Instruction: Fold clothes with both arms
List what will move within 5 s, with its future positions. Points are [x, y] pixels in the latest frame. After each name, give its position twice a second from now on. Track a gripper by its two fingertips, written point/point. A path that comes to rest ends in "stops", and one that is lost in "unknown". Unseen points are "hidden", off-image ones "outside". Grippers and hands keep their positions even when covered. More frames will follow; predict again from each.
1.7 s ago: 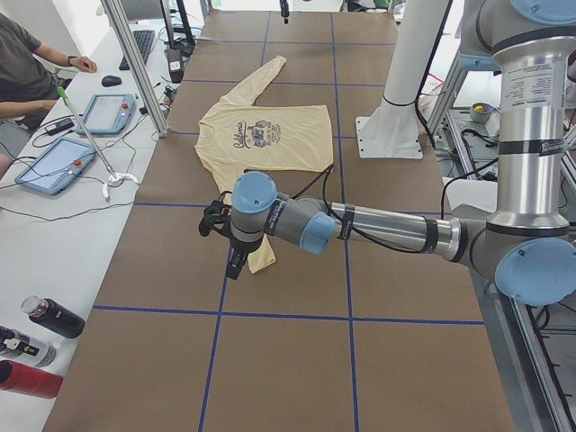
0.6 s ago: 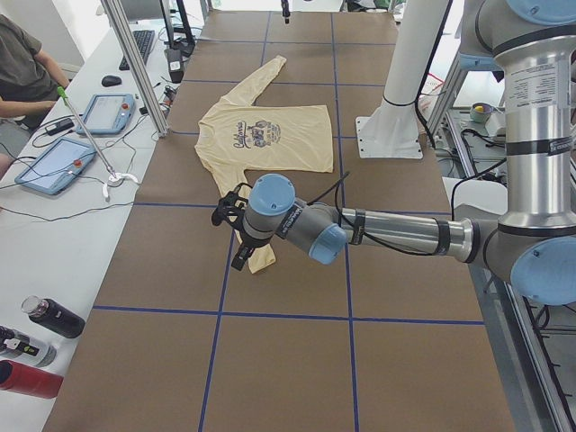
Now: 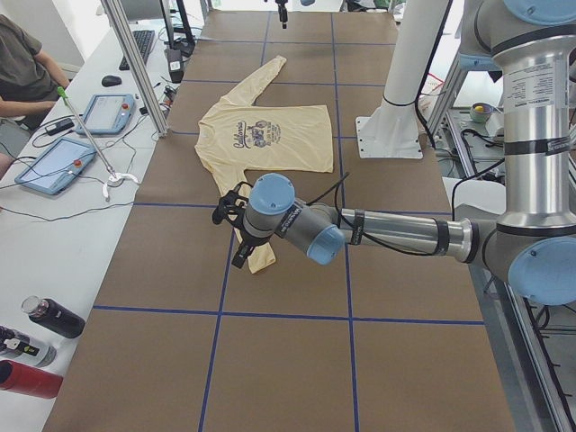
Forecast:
robot's right gripper: [284, 29]/[281, 22] [276, 39]/[275, 32] [270, 51]/[273, 46] [273, 57]/[276, 52] [276, 58]/[279, 54] [277, 58]/[278, 58] [278, 53]/[278, 53] [274, 44]/[274, 44] [257, 66]/[257, 66] [240, 92]/[240, 92] [233, 102]/[233, 102]

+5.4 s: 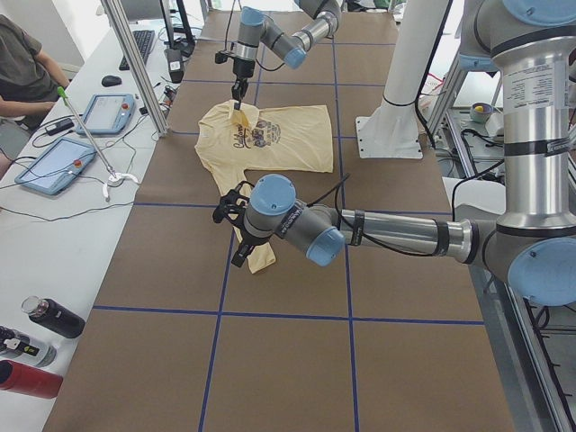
robot's left gripper: [240, 259]/[256, 234] [240, 260]/[257, 235] [240, 260]/[257, 234] [240, 260]/[257, 234] [239, 259]/[256, 234] [232, 263]/[249, 237] [234, 270]/[246, 245] [246, 269]/[256, 248] [250, 271]/[257, 254] [247, 272]/[253, 257] [248, 272]/[253, 261]
robot's right gripper: [237, 110]/[237, 110] [245, 123]/[245, 123] [248, 130]/[248, 130] [255, 136]/[255, 136] [256, 140]/[256, 135] [253, 129]/[255, 122] [257, 95]/[261, 90] [254, 77]/[260, 73] [255, 72]/[262, 67] stops

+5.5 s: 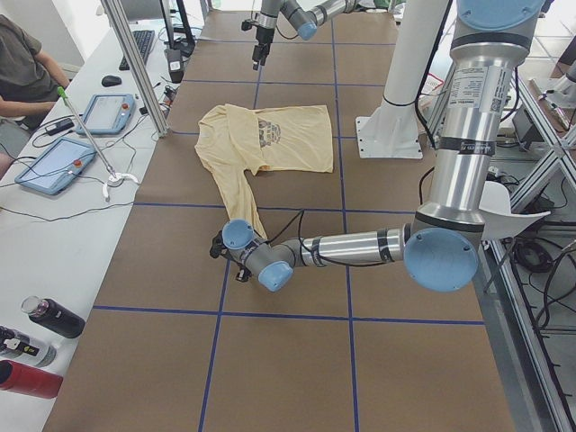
robot's left gripper: [249, 275]/[255, 261] [251, 274]/[255, 264] [253, 262]/[253, 262] [245, 220]/[245, 220] [227, 153]/[227, 153] [228, 108]/[228, 108] [233, 78]/[233, 78] [243, 83]/[243, 83] [247, 87]/[247, 87] [250, 88]/[250, 86] [244, 91]/[243, 75]
robot's right gripper: [255, 71]/[262, 66] [255, 70]/[262, 66] [255, 69]/[261, 65] [253, 66]/[260, 62] [252, 59]/[259, 54] [248, 48]/[254, 42] stops

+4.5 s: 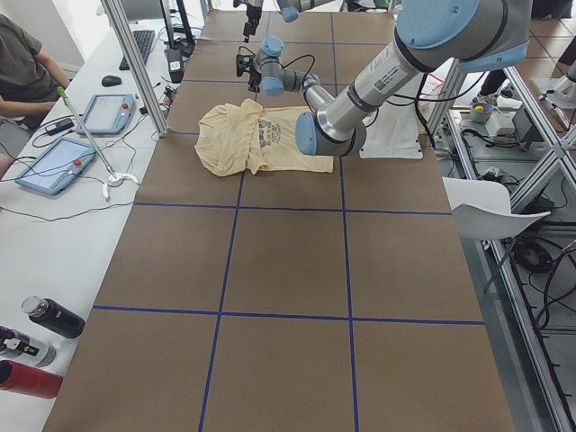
robot's left gripper: [250, 88]/[250, 87] [244, 91]/[243, 75] [251, 108]/[251, 90] [254, 126]/[257, 108] [254, 130]/[257, 112] [254, 130]/[257, 113] [254, 131]/[256, 113] [254, 131]/[256, 113] [254, 131]/[256, 113] [254, 131]/[257, 113] [256, 136]/[257, 118]
robot's right gripper: [246, 43]/[252, 36] [247, 46]/[254, 39] [261, 63]/[271, 60] [292, 88]/[303, 85] [313, 102]/[324, 98] [317, 104]/[326, 100] [320, 107]/[329, 102] [321, 108]/[330, 104] [322, 108]/[329, 105] [325, 107]/[325, 107] [327, 100]/[327, 100]

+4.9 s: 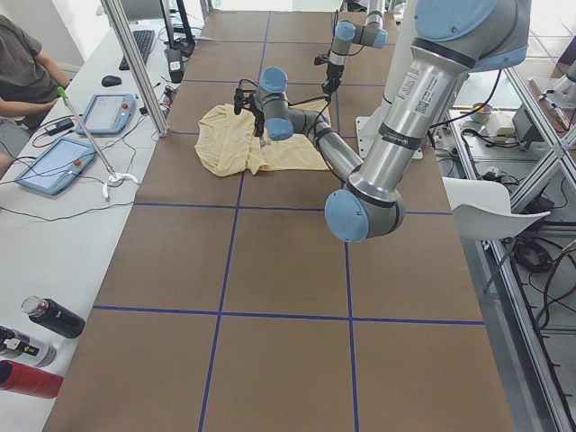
pale yellow long-sleeved shirt: [262, 139] [268, 136] [272, 134] [273, 134] [274, 133] [275, 133] [275, 133] [275, 132] stops
robot's left gripper: [255, 134]/[257, 116] [274, 146]/[272, 129] [317, 157]/[312, 141] [341, 164]/[336, 151] [343, 166]/[338, 155] [343, 168]/[338, 157] [342, 169]/[338, 160] [340, 161]/[340, 161] [339, 158]/[339, 158] [343, 153]/[343, 153] [348, 148]/[348, 148]
robot's right gripper: [327, 101]/[327, 101] [331, 97]/[331, 97] [341, 96]/[341, 96] [343, 96]/[343, 96] [343, 96]/[343, 96] [343, 96]/[343, 96] [343, 96]/[343, 96] [343, 96]/[343, 96] [342, 95]/[342, 95] [344, 92]/[344, 92] [345, 89]/[345, 89]

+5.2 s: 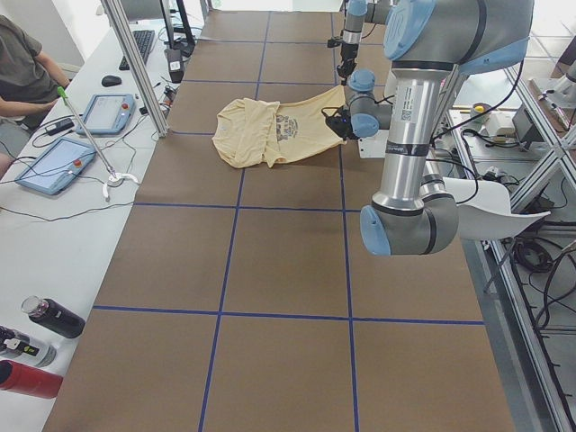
pale yellow long-sleeved shirt: [277, 128] [267, 129] [257, 130] [251, 131] stops
robot's left gripper: [344, 140]/[344, 140] [304, 131]/[304, 131] [264, 138]/[264, 138] [245, 142]/[245, 142] [231, 148]/[231, 148] [225, 156]/[225, 156] [223, 159]/[223, 159] [223, 160]/[221, 156] [219, 157]/[216, 151] stops
robot's right gripper: [343, 86]/[343, 86] [309, 77]/[309, 77] [269, 73]/[269, 73] [242, 74]/[242, 74] [233, 81]/[233, 81] [233, 92]/[233, 92] [234, 94]/[234, 94] [230, 96]/[236, 94] [234, 92]/[245, 87] [261, 93]/[272, 90] [277, 100]/[287, 97]

